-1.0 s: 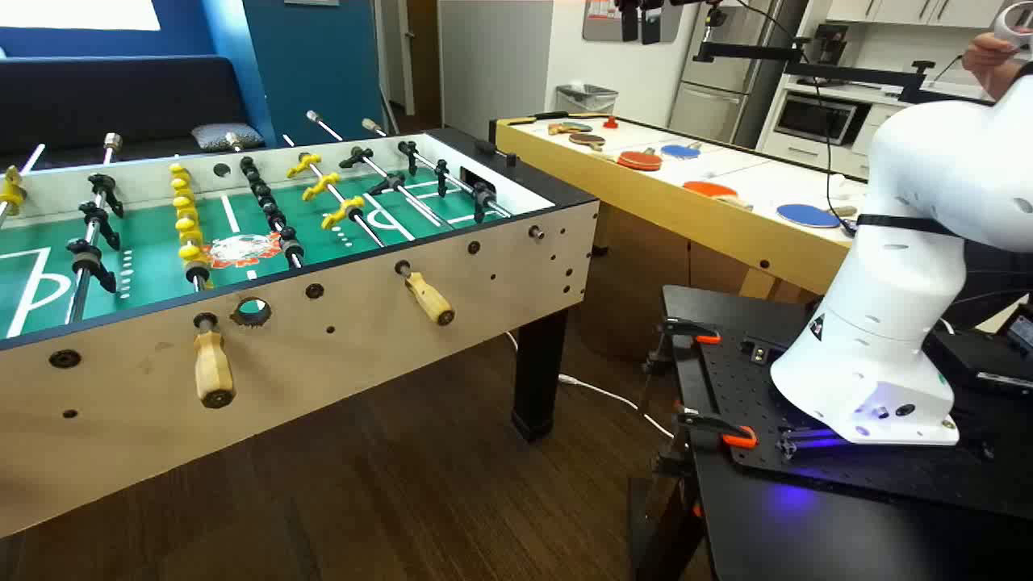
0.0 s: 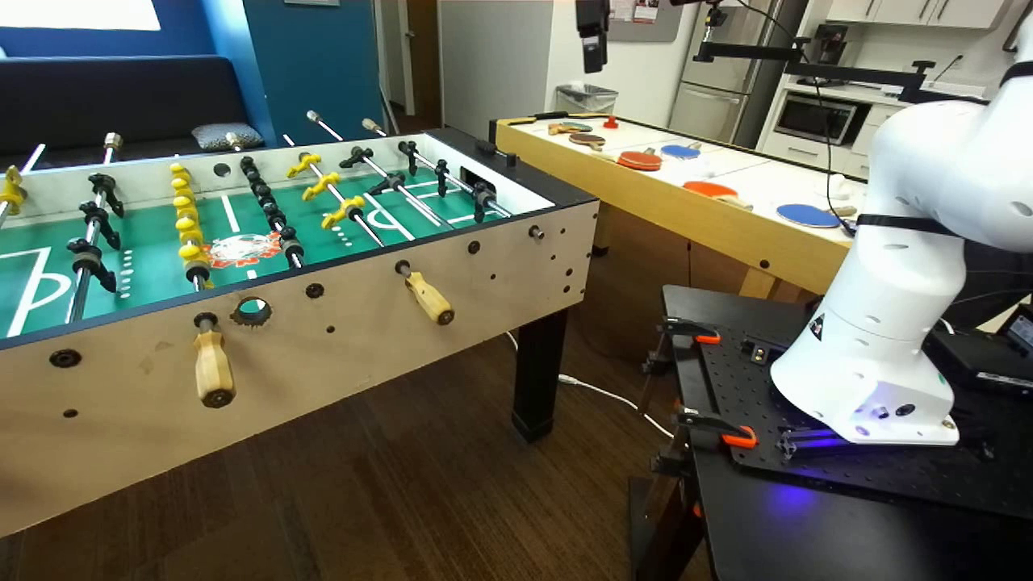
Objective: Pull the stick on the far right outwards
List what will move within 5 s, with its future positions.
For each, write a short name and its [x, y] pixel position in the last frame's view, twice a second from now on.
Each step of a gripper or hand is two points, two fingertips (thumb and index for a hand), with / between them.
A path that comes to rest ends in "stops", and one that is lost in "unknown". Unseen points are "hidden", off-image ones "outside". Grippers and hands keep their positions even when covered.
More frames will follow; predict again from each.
human hand: outside outside [952, 35]/[933, 39] [945, 61]/[928, 64] outside outside outside outside outside outside outside
gripper: [596, 66]/[592, 72] [513, 127]/[482, 141] [504, 172]/[471, 190] [503, 178]/[469, 196] [483, 226]/[445, 239] [477, 262]/[435, 273] [462, 272]/[416, 278] [445, 282]/[399, 291] [429, 289]/[394, 296] [428, 293]/[413, 296] [431, 298]/[415, 302]

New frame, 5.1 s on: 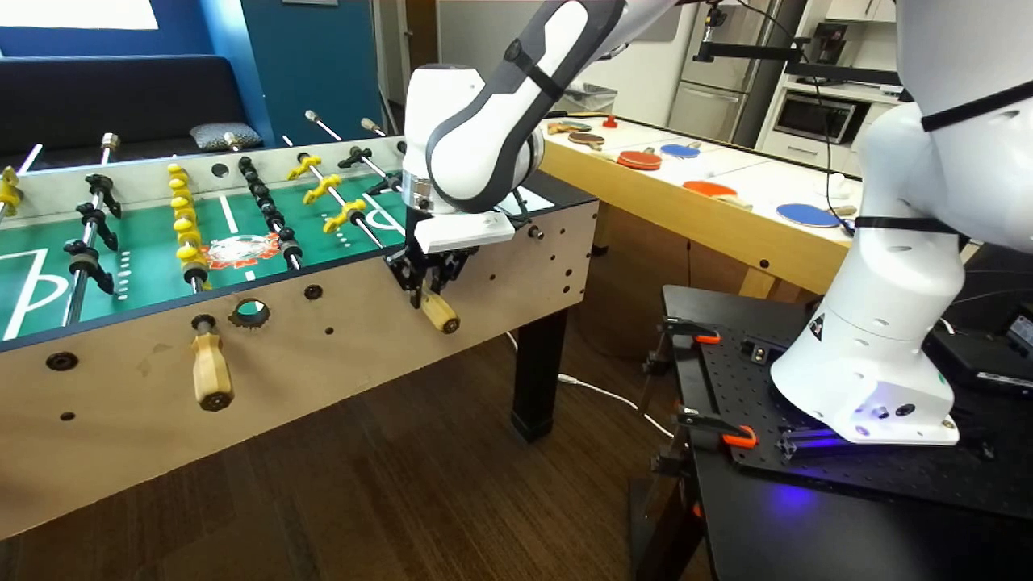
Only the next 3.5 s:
foosball rod with wooden handle: [386, 250] [398, 264] [416, 284] [425, 294] [432, 301] stops
gripper: [432, 300]/[416, 304] [451, 321]/[434, 326] [476, 350]/[458, 357] [497, 374]/[479, 383] [505, 378]/[477, 396] [508, 330]/[456, 363] [509, 252]/[461, 273] [517, 221]/[476, 240]

